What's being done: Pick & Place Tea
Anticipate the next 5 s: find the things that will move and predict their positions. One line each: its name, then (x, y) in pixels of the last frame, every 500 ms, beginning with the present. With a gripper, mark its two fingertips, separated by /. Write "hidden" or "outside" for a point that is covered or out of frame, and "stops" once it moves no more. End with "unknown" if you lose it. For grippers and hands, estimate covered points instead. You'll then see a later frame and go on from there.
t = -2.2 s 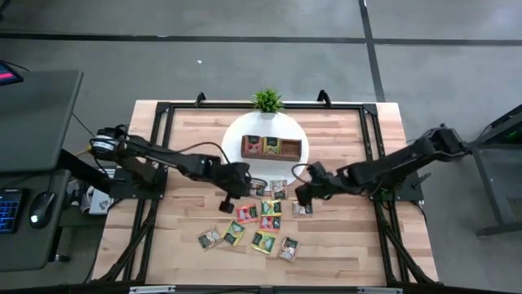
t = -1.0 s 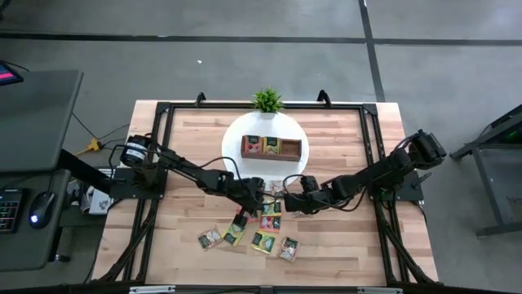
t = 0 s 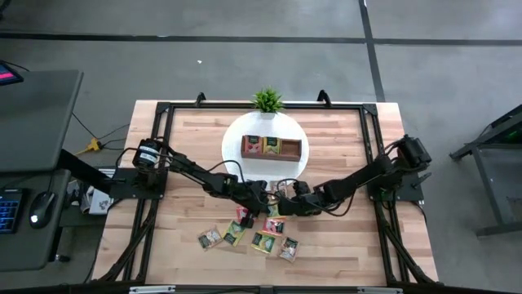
yellow tea packet: (276, 209) (276, 209) (275, 209) (274, 212) (277, 180) (293, 140) (281, 128) (274, 139) (273, 141) stops
robot's left gripper: (265, 214)/(265, 214) (264, 214)/(264, 214) (264, 215)/(264, 215) (256, 198)/(255, 199) (247, 168)/(247, 169) (243, 171)/(242, 172) (247, 166)/(247, 167) stops
robot's right gripper: (280, 212)/(288, 212) (278, 213)/(282, 213) (282, 214)/(282, 214) (282, 212)/(282, 212) (284, 183)/(284, 183) (303, 136)/(303, 136) (286, 128)/(286, 128) (280, 137)/(280, 137) (278, 141)/(278, 141) stops

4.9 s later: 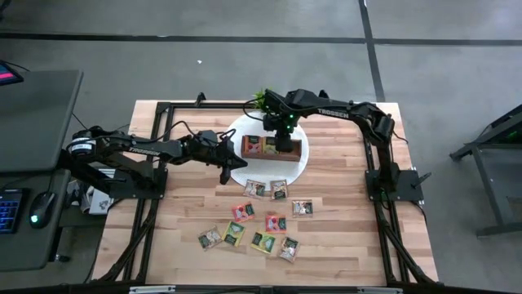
robot's left gripper: (247, 165)/(247, 165) (246, 173)/(246, 173) (247, 189)/(247, 189) (246, 190)/(246, 190) (245, 189)/(245, 189) (245, 190)/(245, 190) (242, 187)/(242, 187) (251, 183)/(251, 183) (248, 187)/(248, 187) stops
robot's right gripper: (277, 144)/(277, 137) (275, 153)/(277, 147) (267, 170)/(271, 167) (268, 178)/(274, 177) (265, 182)/(270, 182) (263, 180)/(269, 179) (262, 181)/(267, 180) (263, 181)/(268, 180) (263, 182)/(268, 181) (262, 184)/(267, 183) (264, 184)/(265, 184)

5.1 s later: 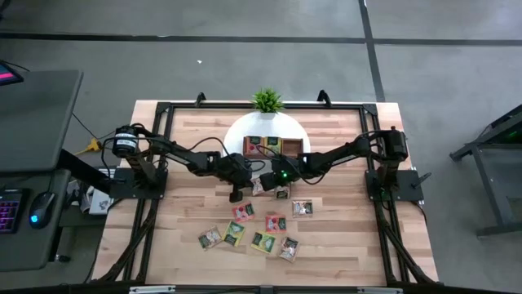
grey tea packet: (259, 185) (259, 188) (261, 182) (285, 158) (288, 150) (291, 142) (290, 145) (292, 149) stops
robot's left gripper: (249, 188)/(249, 188) (253, 193)/(253, 193) (250, 179)/(250, 179) (249, 163)/(249, 163) (254, 155)/(254, 155) (253, 162)/(253, 162) stops
robot's right gripper: (265, 184)/(265, 184) (266, 184)/(266, 184) (264, 180)/(264, 180) (288, 156)/(288, 156) (306, 126)/(306, 126) (297, 136)/(297, 136) (295, 141)/(295, 141) stops

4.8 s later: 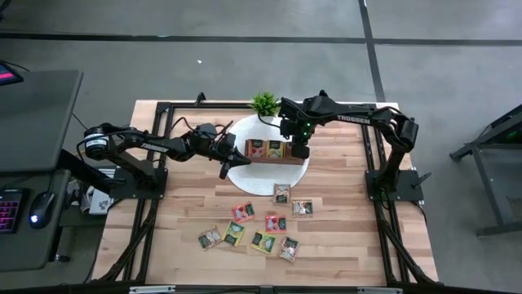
robot's left gripper: (251, 163)/(251, 163) (251, 164)/(251, 164) (260, 175)/(260, 175) (271, 186)/(271, 186) (281, 186)/(281, 186) (282, 188)/(282, 188) (278, 184)/(278, 184) stops
robot's right gripper: (295, 143)/(295, 143) (296, 144)/(296, 139) (295, 150)/(296, 144) (300, 181)/(302, 175) (297, 200)/(300, 193) (295, 201)/(298, 194) (291, 206)/(293, 199) (288, 207)/(287, 200) (284, 202)/(284, 196) (283, 195)/(283, 188) (284, 196)/(284, 196)

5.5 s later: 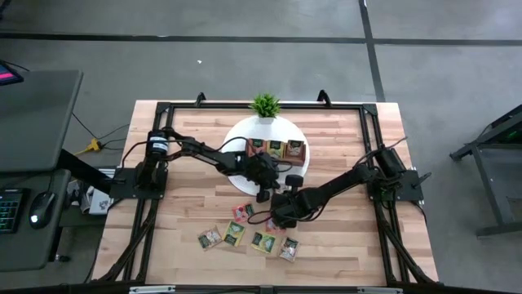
grey tea packet: (281, 190) hidden hidden hidden (247, 181) (234, 173) hidden (261, 176) (264, 174) (268, 170) (271, 168)
robot's left gripper: (278, 188)/(278, 188) (285, 189)/(285, 189) (280, 178)/(280, 178) (268, 154)/(268, 154) (240, 138)/(240, 138) (228, 132)/(228, 132) (232, 146)/(232, 146) (248, 167)/(248, 167) (252, 173)/(250, 177) (256, 157)/(254, 164) (261, 159)/(259, 165)
robot's right gripper: (283, 199)/(283, 199) (285, 200)/(285, 200) (289, 204)/(289, 204) (286, 195)/(286, 195) (273, 180)/(273, 180) (272, 177)/(272, 177) (270, 174)/(270, 174) (267, 189)/(267, 189) (271, 179)/(271, 179) (280, 177)/(280, 177) (276, 175)/(276, 175)

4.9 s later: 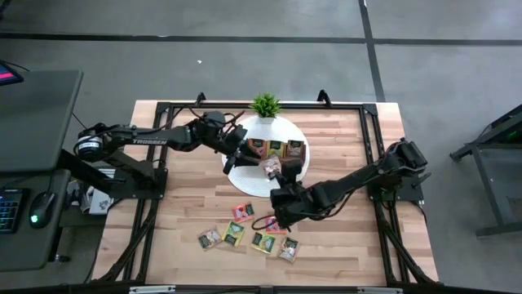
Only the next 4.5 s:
grey tea packet: (272, 167) (269, 170) (267, 171) (265, 169) (263, 169) (263, 170) (263, 170) (262, 171) (270, 156) (273, 144)
robot's left gripper: (261, 158)/(259, 164) (259, 160)/(258, 166) (258, 163)/(256, 169) (260, 164)/(258, 169) (260, 163)/(259, 168) (260, 165)/(260, 165) (261, 164)/(261, 164) (261, 164)/(261, 164) (267, 148)/(267, 148) (266, 135)/(266, 135)
robot's right gripper: (277, 174)/(277, 174) (276, 176)/(276, 176) (273, 173)/(273, 173) (271, 174)/(271, 174) (270, 172)/(270, 172) (269, 173)/(269, 173) (272, 168)/(272, 168) (268, 177)/(268, 171) (275, 170)/(285, 160) (284, 153)/(292, 145)

